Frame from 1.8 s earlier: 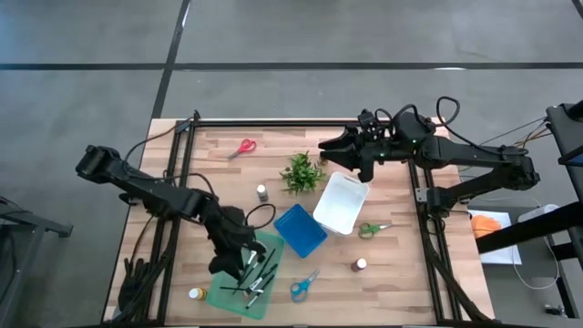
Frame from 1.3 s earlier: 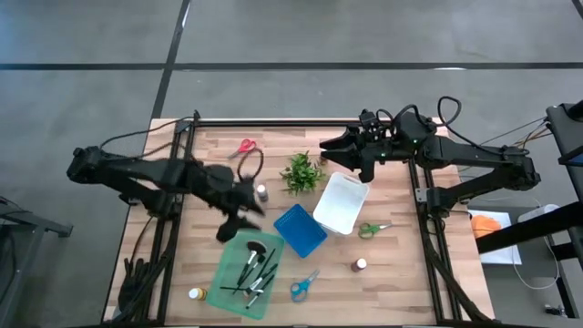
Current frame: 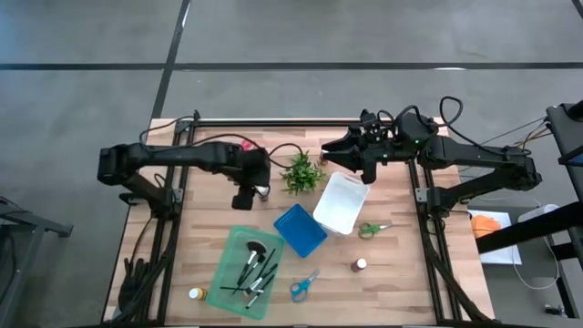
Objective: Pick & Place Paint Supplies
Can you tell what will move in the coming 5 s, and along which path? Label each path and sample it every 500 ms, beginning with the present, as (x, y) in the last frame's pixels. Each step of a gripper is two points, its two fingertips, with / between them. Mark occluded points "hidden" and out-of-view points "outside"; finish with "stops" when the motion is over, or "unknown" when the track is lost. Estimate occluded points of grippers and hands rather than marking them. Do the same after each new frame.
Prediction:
robot's left gripper: (258, 183)/(256, 192) (262, 186)/(260, 195) (265, 186)/(263, 195) (264, 187)/(262, 196) (269, 181)/(268, 193) (268, 174)/(267, 190) (262, 180)/(259, 195) (261, 183)/(259, 198) (262, 187)/(261, 194) (275, 186)/(274, 194) (296, 207)/(296, 214)
robot's right gripper: (324, 154)/(322, 147) (324, 158)/(322, 151) (324, 160)/(322, 152) (324, 160)/(322, 153) (324, 160)/(322, 153) (324, 161)/(322, 153) (324, 162)/(322, 154) (324, 162)/(322, 155) (324, 162)/(322, 155) (324, 163)/(322, 156) (334, 168)/(333, 160)

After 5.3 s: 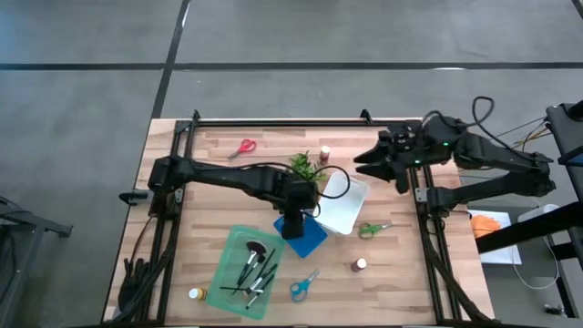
robot's left gripper: (299, 210)/(300, 217) (298, 211)/(300, 218) (297, 210)/(299, 220) (299, 204)/(301, 219) (280, 185)/(281, 204) (255, 199)/(256, 221) (252, 206)/(252, 228) stops
robot's right gripper: (356, 169)/(354, 161) (369, 169)/(366, 161) (371, 169)/(368, 161) (373, 173)/(369, 164) (397, 241)/(391, 232) (382, 273)/(381, 267) (361, 260)/(363, 255) (357, 262)/(361, 250) (359, 278)/(359, 262) (359, 270)/(360, 255) (360, 271)/(361, 257)

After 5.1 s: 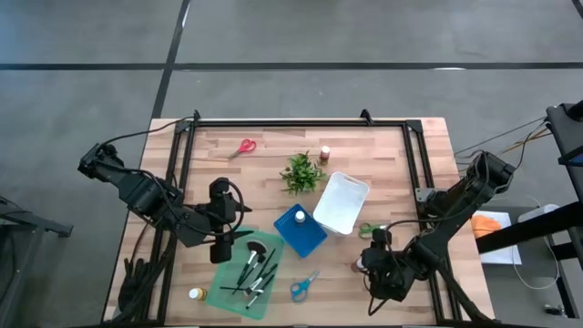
purple paint bottle: (359, 265) (341, 253) (320, 238) (315, 231) (311, 233) (312, 231) hidden (312, 229) stops
robot's left gripper: (252, 210)/(253, 231) (252, 210)/(253, 231) (252, 210)/(254, 231) (252, 210)/(254, 231) (252, 210)/(254, 230) (252, 210)/(254, 230) (252, 210)/(254, 230) (247, 224)/(246, 244) (202, 276)/(198, 297) (194, 286)/(194, 305) (194, 288)/(195, 302)
robot's right gripper: (360, 271)/(361, 257) (357, 267)/(357, 260) (322, 241)/(322, 234) (316, 232)/(317, 225) (310, 236)/(310, 230) (312, 231)/(312, 225) (313, 234)/(313, 220) (318, 231)/(319, 216) (327, 221)/(329, 207) (336, 215)/(338, 200) (337, 217)/(339, 203)

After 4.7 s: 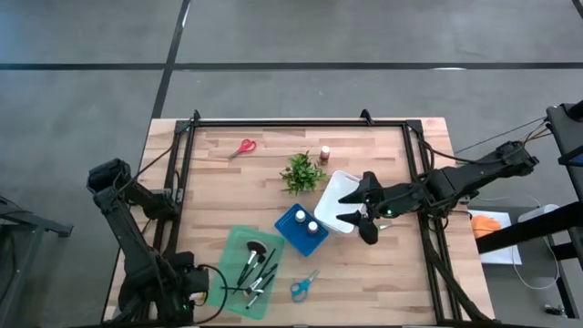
yellow paint bottle: (198, 293) (199, 294) (194, 274) (239, 257) (284, 240) hidden hidden hidden hidden hidden hidden
robot's left gripper: (194, 285)/(194, 304) (195, 290)/(195, 301) (188, 270)/(189, 279) (250, 224)/(251, 232) (286, 226)/(287, 234) (293, 228)/(295, 236) (296, 230)/(298, 238) (288, 225)/(290, 232) (286, 222)/(287, 230) (288, 219)/(291, 229) (288, 215)/(291, 230)
robot's right gripper: (337, 216)/(339, 202) (337, 217)/(339, 203) (337, 217)/(339, 203) (339, 216)/(342, 201) (346, 212)/(348, 198) (351, 204)/(353, 190) stops

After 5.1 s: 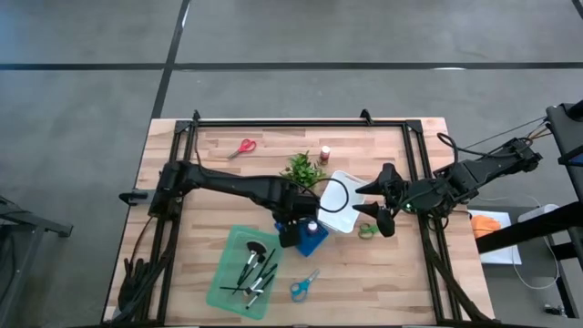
red paint bottle: (324, 156) (324, 156) (324, 156) (324, 156) (324, 156) (324, 156) (324, 156) (324, 156) (326, 154) (331, 156) (321, 203)
robot's left gripper: (288, 214)/(291, 229) (287, 203)/(291, 219) (271, 170)/(278, 185) (267, 157)/(276, 171) (261, 156)/(270, 170) (258, 152)/(267, 167) (256, 148)/(265, 163) (256, 148)/(265, 163) (255, 148)/(265, 163) (253, 148)/(261, 164) (251, 146)/(261, 159)
robot's right gripper: (353, 206)/(355, 192) (354, 200)/(357, 186) (350, 173)/(355, 160) (335, 146)/(341, 142) (324, 147)/(330, 138) (325, 150)/(323, 138) (324, 153)/(321, 141) (324, 157)/(321, 146) (324, 153)/(323, 148) (336, 147)/(336, 142) (336, 200)/(335, 193)

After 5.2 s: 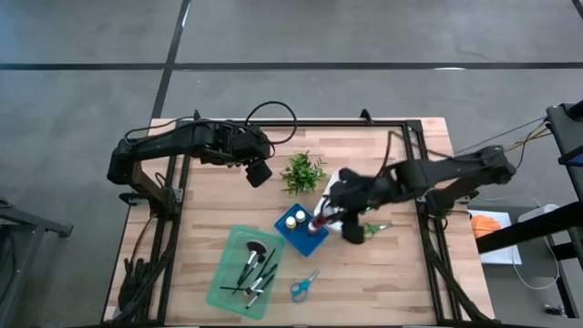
red paint bottle: (317, 222) hidden hidden hidden hidden hidden hidden (303, 241) stops
robot's left gripper: (250, 145)/(261, 159) (235, 138)/(246, 151) (223, 141)/(230, 151) (223, 154)/(231, 162) (226, 154)/(234, 162) (226, 154)/(234, 162) (226, 154)/(234, 162) (226, 154)/(234, 162) (244, 156)/(252, 162) (250, 141)/(257, 146) (248, 146)/(255, 151)
robot's right gripper: (327, 215)/(327, 208) (301, 229)/(303, 222) (299, 235)/(302, 229) (303, 237)/(305, 230) (301, 238)/(303, 232) (300, 241)/(303, 232) (297, 241)/(301, 225) (299, 221)/(306, 206) (312, 201)/(320, 186) (322, 194)/(329, 179) (324, 193)/(331, 178)

